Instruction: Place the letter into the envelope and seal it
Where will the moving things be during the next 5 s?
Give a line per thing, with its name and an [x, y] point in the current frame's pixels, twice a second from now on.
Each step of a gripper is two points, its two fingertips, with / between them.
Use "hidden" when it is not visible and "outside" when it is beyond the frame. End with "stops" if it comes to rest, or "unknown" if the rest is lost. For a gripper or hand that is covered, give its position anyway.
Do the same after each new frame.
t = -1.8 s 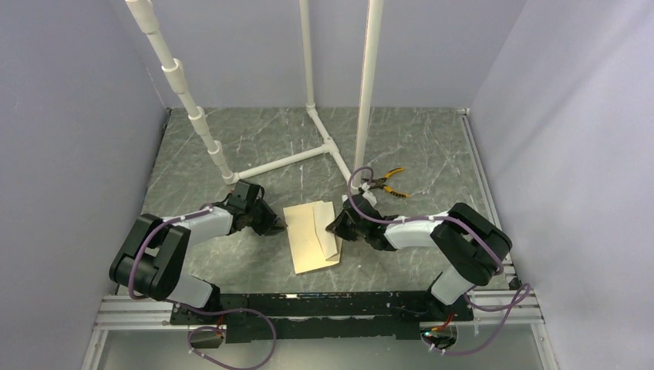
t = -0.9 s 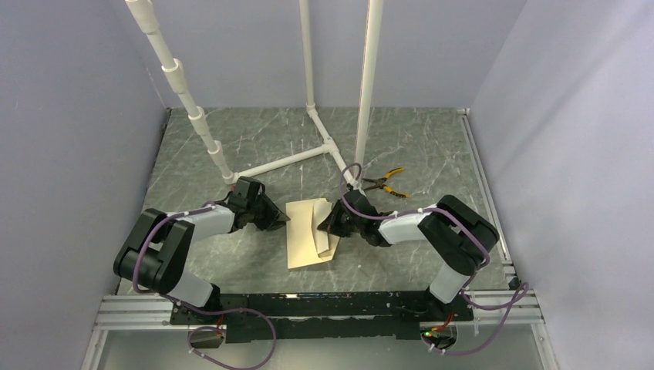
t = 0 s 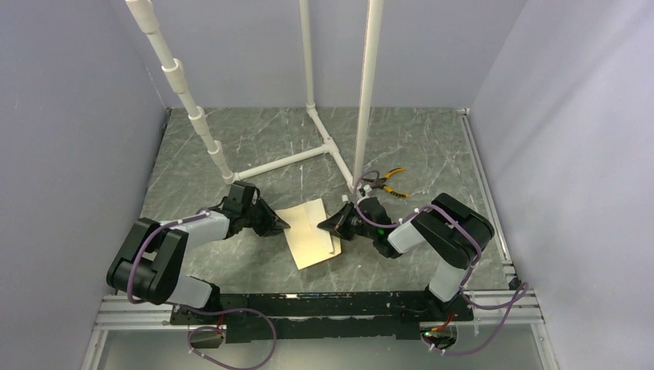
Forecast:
robot's left gripper: [287, 227]/[287, 226] [284, 229]/[284, 229] [282, 228]/[285, 226] [262, 232]/[275, 220] [277, 230]/[281, 227] [280, 232]/[282, 231] stops

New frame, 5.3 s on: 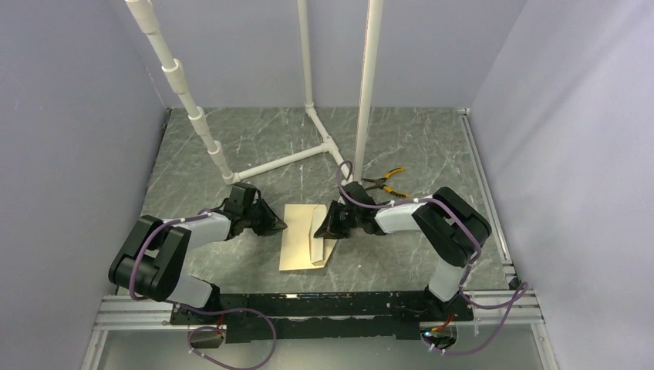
robot's left gripper: [283, 226]/[284, 225] [283, 225]/[284, 224] [277, 225]/[281, 222] [262, 239]/[278, 228] [272, 254]/[279, 249] [277, 254]/[283, 250] [268, 228]/[280, 220] [276, 230]/[283, 225] [278, 230]/[284, 226] [278, 228]/[285, 224] [263, 211]/[280, 202]
robot's right gripper: [315, 237]/[315, 237] [308, 235]/[308, 236] [317, 233]/[322, 234] [316, 239]/[319, 240] [312, 244]/[314, 244] [309, 240]/[312, 240] [314, 215]/[318, 216] [314, 220]/[315, 220] [307, 220]/[308, 220] [306, 219]/[309, 220] [326, 197]/[343, 198]

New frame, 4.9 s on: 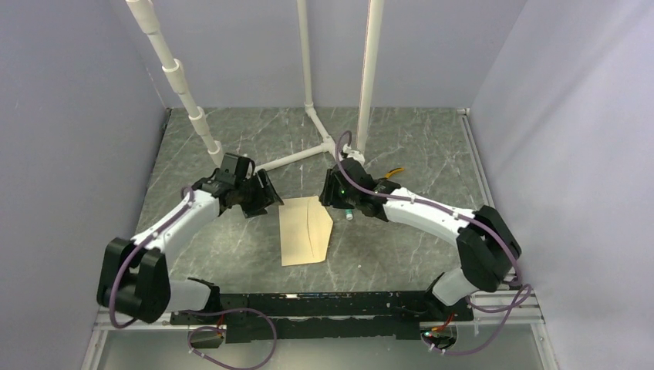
green and white glue stick: [347, 206] [347, 206] hidden [343, 186] [318, 185] [307, 186] [302, 188] [303, 181] [304, 176] [303, 173] [301, 169]
small white glue cap: hidden hidden hidden [341, 178] [316, 176] [304, 175] [299, 175] [301, 166] [302, 162] [301, 158] [301, 155]
robot's left gripper: [266, 212]/[282, 203] [256, 210]/[279, 198] [257, 210]/[280, 198] [261, 207]/[283, 196] [286, 182]/[299, 178] [301, 181]/[304, 179] [304, 186]/[305, 187] [307, 171]/[308, 171] stops
robot's right gripper: [321, 198]/[334, 200] [346, 207]/[367, 205] [343, 212]/[353, 210] [347, 200]/[350, 200] [315, 195]/[318, 194] [302, 192]/[304, 190] [300, 196]/[311, 190] [301, 198]/[310, 190] [299, 193]/[303, 189] [297, 187]/[300, 184] [293, 190]/[303, 182]

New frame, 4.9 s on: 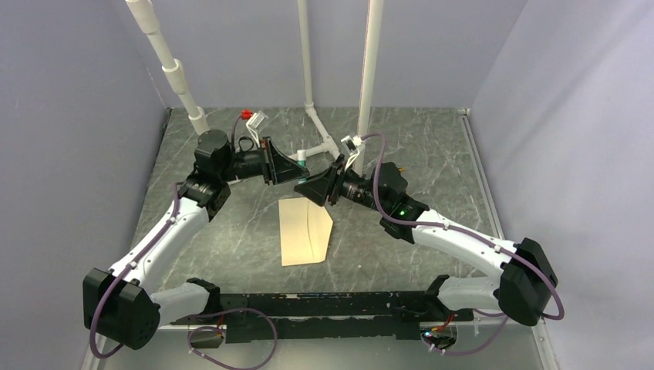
green and white glue stick: [301, 169] [298, 173] [295, 178] [294, 178] [292, 180] [293, 184] [292, 184] [293, 186] [296, 190] [290, 207] [289, 199]
small white glue cap: [301, 154] [300, 160] [299, 165] [298, 167] [296, 168] hidden hidden hidden hidden hidden hidden
robot's left gripper: [307, 170]/[308, 171] [302, 176]/[303, 179] [301, 180]/[302, 183] [297, 181]/[299, 183] [297, 182]/[298, 184] [298, 188]/[299, 190] [296, 185]/[297, 187] [296, 186]/[297, 189] [300, 190]/[300, 194] [292, 212]/[292, 215] [291, 199]/[293, 202]
robot's right gripper: [294, 188]/[301, 182] [302, 170]/[316, 162] [297, 174]/[308, 170] [299, 174]/[303, 173] [295, 175]/[305, 173] [288, 171]/[295, 170] [289, 174]/[294, 173] [294, 176]/[299, 174] [303, 184]/[306, 182] [337, 163]/[340, 158] [368, 203]/[374, 202]

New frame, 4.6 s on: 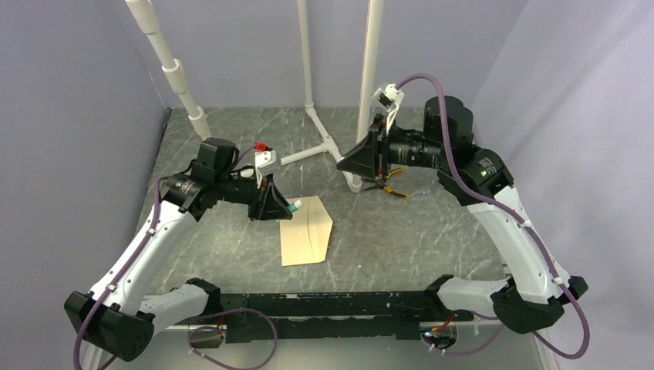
green and white glue stick: [289, 210] [289, 197] [289, 191] [289, 190] [288, 177] [285, 160] [282, 147] [279, 149] [277, 157] [280, 160] [285, 159]
robot's left gripper: [291, 211]/[292, 214] [292, 197]/[293, 200] [293, 194]/[295, 196] [293, 193]/[294, 195] [290, 180]/[293, 181] [289, 147]/[290, 147] [286, 146]/[287, 145] [283, 148]/[285, 147] [278, 152]/[285, 151] [286, 152]/[288, 153] [291, 151]/[292, 154]
robot's right gripper: [338, 163]/[341, 159] [372, 210]/[378, 210] [373, 220]/[379, 221] [367, 221]/[381, 222] [356, 199]/[374, 200] [284, 186]/[300, 174] [272, 164]/[287, 158] [275, 164]/[281, 160] [276, 175]/[281, 169] [280, 176]/[285, 172] [292, 175]/[293, 173]

